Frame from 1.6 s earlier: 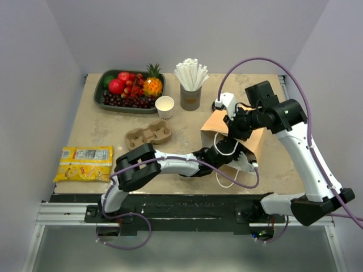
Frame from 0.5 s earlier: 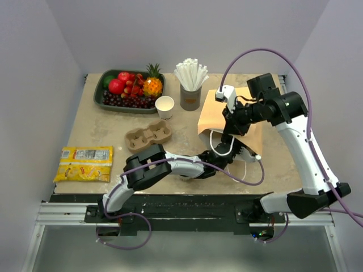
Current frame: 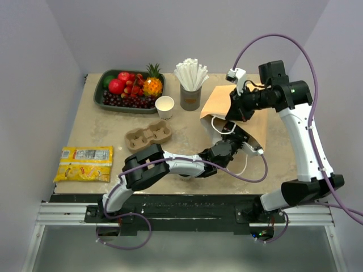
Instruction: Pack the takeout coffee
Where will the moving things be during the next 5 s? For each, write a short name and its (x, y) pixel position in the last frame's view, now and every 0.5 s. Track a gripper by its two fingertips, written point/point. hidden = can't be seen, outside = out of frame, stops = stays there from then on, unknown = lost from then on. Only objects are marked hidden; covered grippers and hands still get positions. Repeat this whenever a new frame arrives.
brown paper bag: (234, 119) (234, 120) (234, 122) (238, 133) (239, 141) (242, 142) (244, 143) (240, 143) stops
cardboard cup carrier: hidden hidden (234, 124) (238, 134) (241, 139) (242, 144) (243, 149) (238, 153) (239, 149) (240, 146) (241, 142)
robot's left gripper: (236, 116)/(236, 116) (231, 119)/(231, 119) (231, 121)/(231, 126) (233, 126)/(235, 139) (231, 122)/(235, 142) (238, 131)/(241, 154) (237, 134)/(245, 148) (235, 140)/(242, 152) (220, 149)/(227, 162) (226, 144)/(234, 155) (235, 145)/(243, 155)
robot's right gripper: (225, 118)/(225, 118) (233, 109)/(233, 109) (233, 107)/(233, 107) (233, 109)/(233, 109) (236, 119)/(236, 119) (239, 118)/(239, 118) (240, 118)/(240, 117) (240, 120)/(240, 120) (239, 124)/(239, 123) (239, 122)/(239, 122) (240, 117)/(240, 117)

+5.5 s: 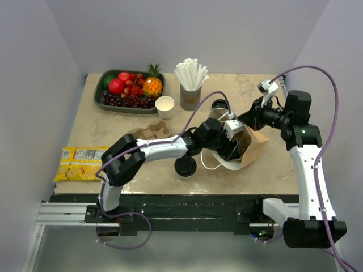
brown paper bag: (238, 141) (242, 136) (244, 125) (246, 126) (248, 130) (250, 133) (248, 133) (246, 134) (241, 139) (237, 145) (235, 146)
cardboard cup carrier: (239, 141) (243, 137) hidden hidden hidden (249, 139) (247, 137) (247, 137) (243, 142) (240, 148) (239, 147)
robot's left gripper: (234, 146)/(241, 156) (240, 139)/(248, 148) (236, 125)/(241, 128) (235, 134)/(241, 141) (245, 142)/(250, 155) (242, 146)/(245, 160) (241, 133)/(248, 141) (244, 137)/(249, 148) (242, 131)/(246, 150) (240, 132)/(245, 149) (232, 143)/(239, 158)
robot's right gripper: (238, 117)/(238, 117) (241, 114)/(242, 114) (240, 113)/(241, 113) (250, 114)/(250, 114) (259, 113)/(259, 113) (257, 113)/(258, 113) (251, 112)/(252, 112) (250, 112)/(250, 112) (245, 118)/(246, 118) (241, 126)/(241, 126) (241, 129)/(241, 129)

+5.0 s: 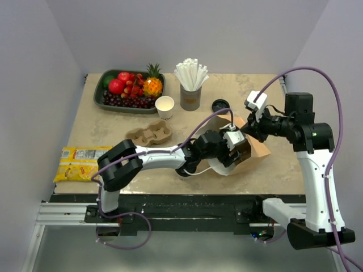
brown paper bag: (235, 146) (240, 151) (239, 145) (241, 143) (237, 143) (232, 141) (231, 131) (234, 123) (239, 117) (244, 113) (248, 112)
cardboard cup carrier: (239, 147) hidden (241, 147) (241, 147) (239, 149) (233, 150) (229, 140) (232, 131) (236, 125) (240, 124) hidden
robot's left gripper: (232, 142)/(239, 157) (231, 145)/(240, 159) (232, 141)/(239, 156) (240, 136)/(243, 154) (227, 105)/(234, 126) (192, 95)/(204, 107) (189, 90)/(201, 102) (203, 83)/(213, 94) (199, 78)/(212, 89) (203, 87)/(214, 96) (178, 120)/(181, 139)
robot's right gripper: (241, 129)/(241, 129) (239, 131)/(239, 131) (239, 123)/(239, 122) (244, 124)/(244, 124) (247, 122)/(247, 122) (243, 128)/(243, 127) (246, 108)/(246, 108) (247, 108)/(247, 108) (246, 95)/(246, 95) (247, 92)/(256, 91) (254, 88)/(267, 85)

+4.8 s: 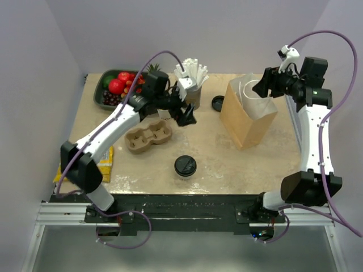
brown paper bag: (248, 112) (248, 112) (248, 112) (248, 112) (248, 112) (248, 112) (248, 112) (249, 113) (247, 117) (236, 135) (233, 135)
white coffee cup with black lid: (185, 167) (185, 167) (185, 167) (185, 167) (185, 167) (185, 167) (185, 165) (186, 161) (190, 151) (206, 106) (218, 105)
cardboard cup carrier: hidden hidden hidden hidden hidden hidden hidden hidden (245, 126) (235, 146) (234, 146)
robot's left gripper: (188, 106)/(196, 121) (182, 145)/(175, 165) (194, 156)/(182, 172) (194, 157)/(181, 173) (193, 159)/(181, 174) (192, 158)/(182, 173) (192, 155)/(182, 171) (191, 152)/(184, 168) (193, 140)/(187, 157) (192, 89)/(196, 114) (207, 86)/(212, 108)
robot's right gripper: (253, 88)/(265, 85) (252, 90)/(266, 86) (250, 93)/(264, 88) (249, 95)/(263, 90) (249, 95)/(263, 90) (253, 87)/(267, 82) (258, 90)/(270, 87) (262, 93)/(264, 93) (260, 99)/(260, 99) (249, 118)/(249, 118) (247, 109)/(248, 109)

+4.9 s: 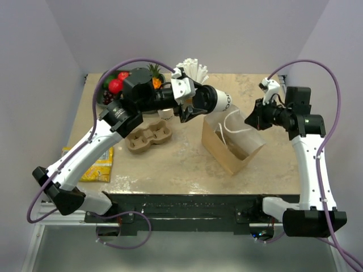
brown paper bag: (232, 139) (235, 124) (239, 125) (238, 129) (234, 130) (234, 129) (233, 130) (229, 130) (226, 132) (225, 133) (230, 133)
white coffee cup with black lid: (217, 100) (222, 117) (222, 130) (227, 137) (229, 136) (228, 132) (226, 132) (223, 134) (225, 136) (229, 137) (229, 139)
cardboard cup carrier: (233, 150) (237, 135) (240, 129) (236, 126) (232, 125) (232, 125) (232, 126) (229, 127) (227, 129) (227, 130) hidden
robot's left gripper: (202, 87)/(207, 110) (213, 96)/(216, 119) (212, 122)/(213, 143) (221, 127)/(223, 148) (224, 124)/(227, 145) (221, 120)/(227, 139) (218, 114)/(225, 132) (210, 128)/(219, 144) (217, 127)/(227, 142) (220, 127)/(230, 142) (228, 128)/(238, 143)
robot's right gripper: (246, 120)/(246, 120) (250, 101)/(250, 101) (245, 107)/(245, 107) (237, 116)/(237, 116) (231, 114)/(231, 114) (230, 113)/(230, 113) (230, 112)/(230, 112) (227, 113)/(228, 113) (226, 118)/(226, 118) stops

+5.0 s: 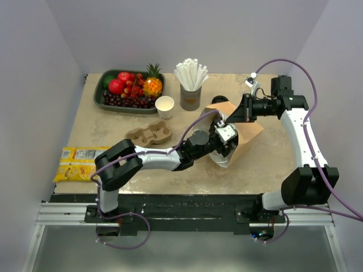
brown paper bag: (230, 133) (230, 135) (230, 132) (230, 129) (231, 125) (230, 130) (232, 128) (235, 122) (238, 118) (243, 118) (250, 118)
white coffee cup with black lid: (229, 139) (233, 143) (235, 143) (235, 144) (233, 141) hidden hidden hidden (239, 126) (245, 127) (254, 128)
cardboard cup carrier: hidden hidden (229, 128) (227, 126) hidden hidden hidden hidden (235, 128) (240, 126) hidden
robot's left gripper: (228, 128)/(238, 143) (233, 129)/(243, 144) (236, 126)/(247, 141) (238, 125)/(248, 142) (239, 121)/(248, 141) (246, 108)/(254, 129) (257, 93)/(266, 116) (246, 83)/(258, 106) (234, 89)/(251, 106) (223, 67)/(247, 80) (198, 45)/(222, 56)
robot's right gripper: (226, 121)/(226, 121) (226, 120)/(226, 120) (226, 116)/(227, 116) (229, 109)/(229, 109) (235, 103)/(236, 103) (247, 104)/(247, 104) (249, 103)/(249, 103) (249, 98)/(249, 98) (249, 98)/(249, 98) (250, 98)/(250, 98) (266, 98)/(267, 99)

